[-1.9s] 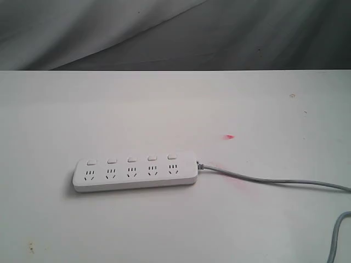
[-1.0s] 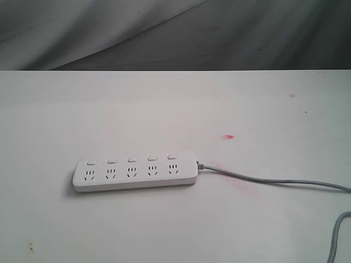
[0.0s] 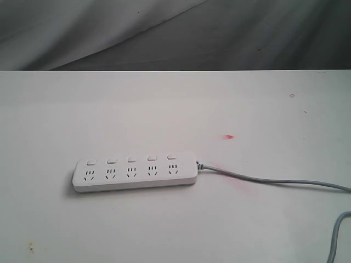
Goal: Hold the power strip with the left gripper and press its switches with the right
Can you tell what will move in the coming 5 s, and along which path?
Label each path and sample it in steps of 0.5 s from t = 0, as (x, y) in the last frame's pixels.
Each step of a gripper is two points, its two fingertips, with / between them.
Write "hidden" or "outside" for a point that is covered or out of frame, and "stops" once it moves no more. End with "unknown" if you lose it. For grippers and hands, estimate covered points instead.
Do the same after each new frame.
left gripper: outside (19, 90)/(20, 94) (52, 118)/(53, 122) (71, 140)/(72, 151) (78, 140)/(77, 164) (83, 146)/(86, 174) (84, 152)/(85, 182) (87, 160)/(84, 191) (86, 162)/(82, 193) (86, 162)/(83, 191) (86, 162)/(85, 190)

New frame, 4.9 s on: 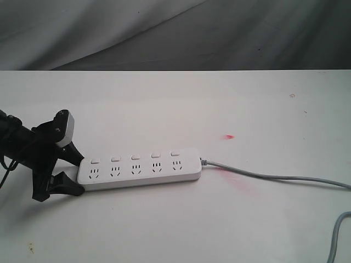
right gripper: outside outside outside outside outside outside outside (229, 105)/(228, 109) (192, 116)/(193, 119) (147, 130)/(148, 132) (102, 144)/(104, 145)

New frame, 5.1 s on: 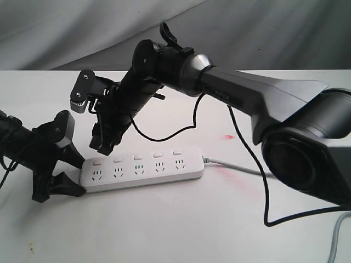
right gripper: (93, 146)/(95, 148) (89, 154)/(91, 156) (92, 159)/(94, 160) (93, 160)/(95, 161) (90, 162)/(93, 163) (89, 163)/(91, 164) (89, 163)/(92, 164) (89, 163)/(92, 164) (101, 160)/(104, 161) (113, 156)/(116, 157) (116, 158)/(119, 159)

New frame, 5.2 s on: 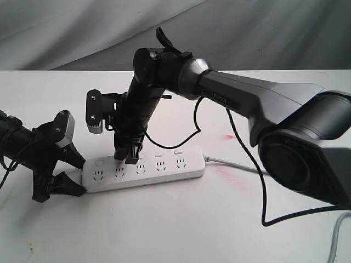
right gripper: (117, 158)/(120, 159) (118, 158)/(120, 159) (117, 159)/(120, 161) (117, 157)/(120, 158) (118, 152)/(120, 154) (128, 144)/(131, 145) (137, 153)/(140, 154) (135, 153)/(138, 155) stops

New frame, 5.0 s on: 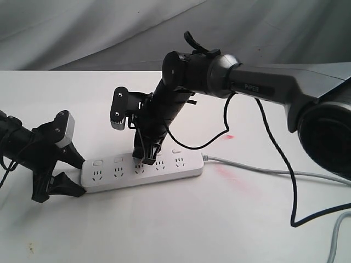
right gripper: (135, 156)/(138, 157) (134, 148)/(137, 149) (139, 139)/(142, 140) (154, 147)/(157, 148) (155, 151)/(157, 152) (154, 151)/(157, 152) (153, 146)/(156, 147) (159, 146)/(161, 147) (166, 147)/(169, 148) (170, 149)/(173, 150) (169, 150)/(172, 151)

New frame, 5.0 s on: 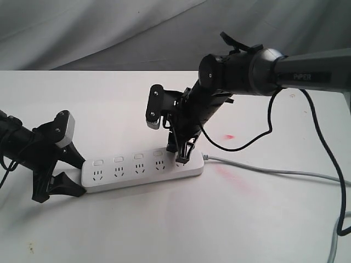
right gripper: (169, 150)/(172, 151) (170, 150)/(173, 151) (175, 123)/(179, 125) (179, 101)/(183, 104) outside outside outside outside outside outside outside

